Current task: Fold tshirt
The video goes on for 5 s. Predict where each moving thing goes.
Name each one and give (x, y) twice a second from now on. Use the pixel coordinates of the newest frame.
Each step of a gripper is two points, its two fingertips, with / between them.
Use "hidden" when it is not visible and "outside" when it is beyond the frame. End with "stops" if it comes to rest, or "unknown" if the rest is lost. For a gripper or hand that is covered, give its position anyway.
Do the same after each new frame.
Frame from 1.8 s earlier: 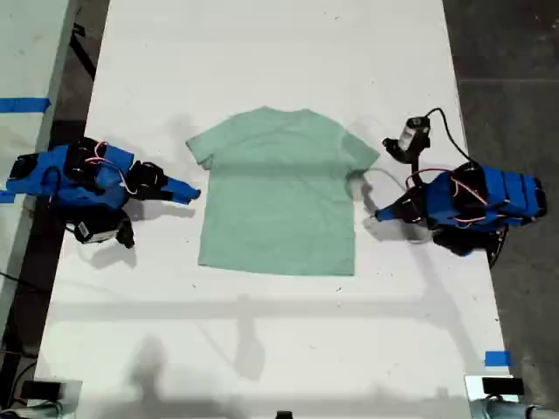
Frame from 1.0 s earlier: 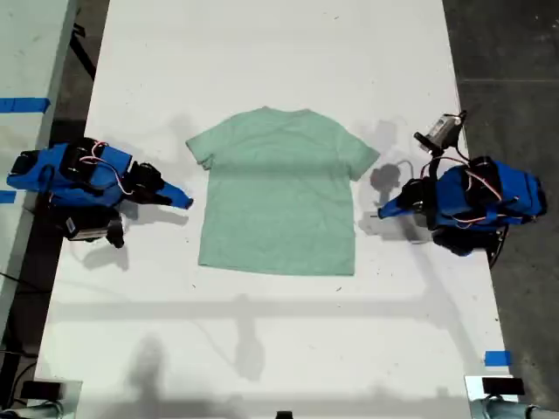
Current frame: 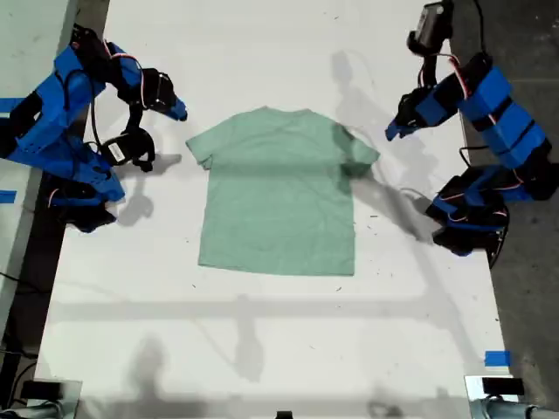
mint green t-shirt: (279, 191) (279, 191) (279, 191) (279, 191) (279, 191) (290, 188) (291, 188) (286, 190) (285, 190) (285, 190) (280, 187)
robot's left gripper: (179, 116)/(180, 116) (182, 119)/(189, 119) (184, 121)/(192, 121) (183, 122)/(191, 122) (182, 122)/(190, 122) (181, 124)/(189, 124) (182, 124)/(189, 124) (183, 123)/(191, 123) (185, 117)/(194, 116) (201, 124)/(223, 125) (212, 137)/(228, 140)
robot's right gripper: (401, 132)/(394, 133) (394, 141)/(375, 144) (386, 158)/(368, 162) (389, 156)/(371, 160) (379, 148)/(361, 153) (383, 149)/(382, 149) (358, 126)/(357, 127) (301, 156)/(285, 162) (343, 136)/(325, 142) (362, 146)/(346, 152) (378, 151)/(365, 155)

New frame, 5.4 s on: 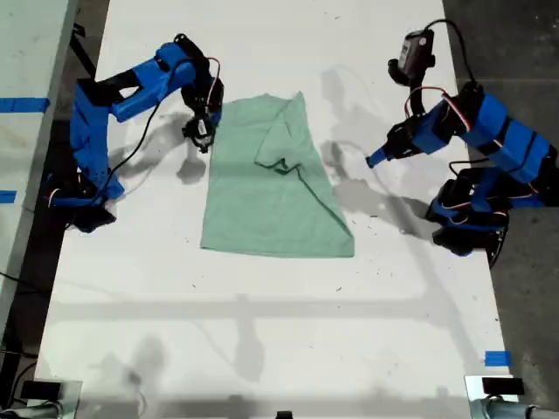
robot's left gripper: (211, 122)/(212, 122) (250, 113)/(251, 114) (271, 128)/(296, 135) (228, 146)/(238, 149) (216, 176)/(238, 183) (215, 179)/(237, 185) (213, 178)/(235, 185) (212, 177)/(234, 183) (211, 177)/(233, 182) (205, 191)/(227, 197) (207, 194)/(209, 195)
robot's right gripper: (388, 154)/(376, 158) (388, 157)/(377, 161) (384, 166)/(373, 169) (379, 183)/(363, 191) (360, 200)/(338, 213) (353, 213)/(339, 221) (353, 209)/(353, 210) (307, 208)/(304, 210) (313, 204)/(293, 215) (346, 192)/(328, 202) (354, 195)/(338, 202)

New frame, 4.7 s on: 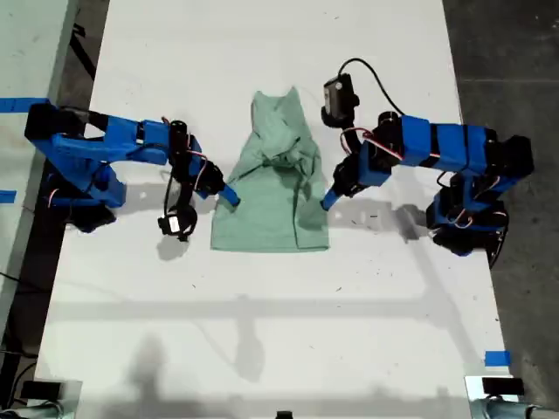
mint green t-shirt: (274, 179) (270, 178) (266, 177) (265, 176) (265, 176) (265, 176) (265, 177) (266, 177) (266, 183) (266, 211) (269, 175)
robot's left gripper: (207, 196)/(228, 202) (202, 185)/(202, 185) (232, 193)/(233, 193) (233, 180)/(260, 187) (189, 182)/(211, 187) (203, 206)/(216, 209) (208, 221)/(223, 226) (214, 233)/(218, 235) (219, 243)/(220, 244) (232, 264)/(233, 265) (242, 158)/(243, 158)
robot's right gripper: (350, 192)/(332, 201) (355, 195)/(340, 202) (353, 196)/(339, 202) (352, 196)/(338, 202) (339, 206)/(322, 214) (314, 221)/(293, 232) (305, 229)/(283, 239) (299, 231)/(288, 237) (312, 237)/(311, 238) (308, 248)/(308, 249) (297, 166)/(296, 166)

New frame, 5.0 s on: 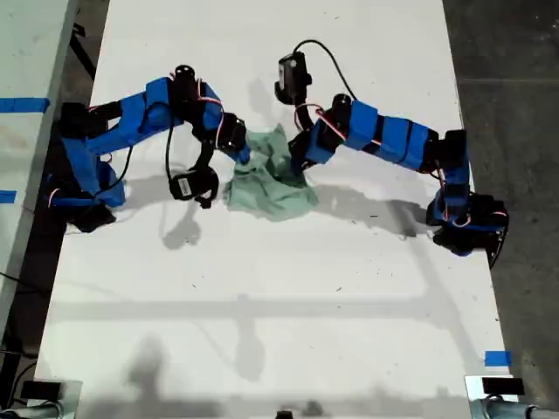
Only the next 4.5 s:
mint green t-shirt: (269, 175) (268, 173) (268, 173) (268, 173) (268, 173) (267, 172) (269, 165) (275, 155) stops
robot's left gripper: (242, 158)/(243, 158) (176, 32)/(191, 22) (163, 67)/(166, 63) (191, 181)/(191, 181) (189, 197)/(189, 197) stops
robot's right gripper: (297, 166)/(296, 166) (340, 62)/(318, 61) (394, 111)/(383, 110) (384, 209)/(384, 209) (349, 191)/(349, 191) (278, 203)/(278, 203) (278, 160)/(278, 160) (343, 81)/(343, 81) (385, 173)/(385, 173) (382, 215)/(382, 215)

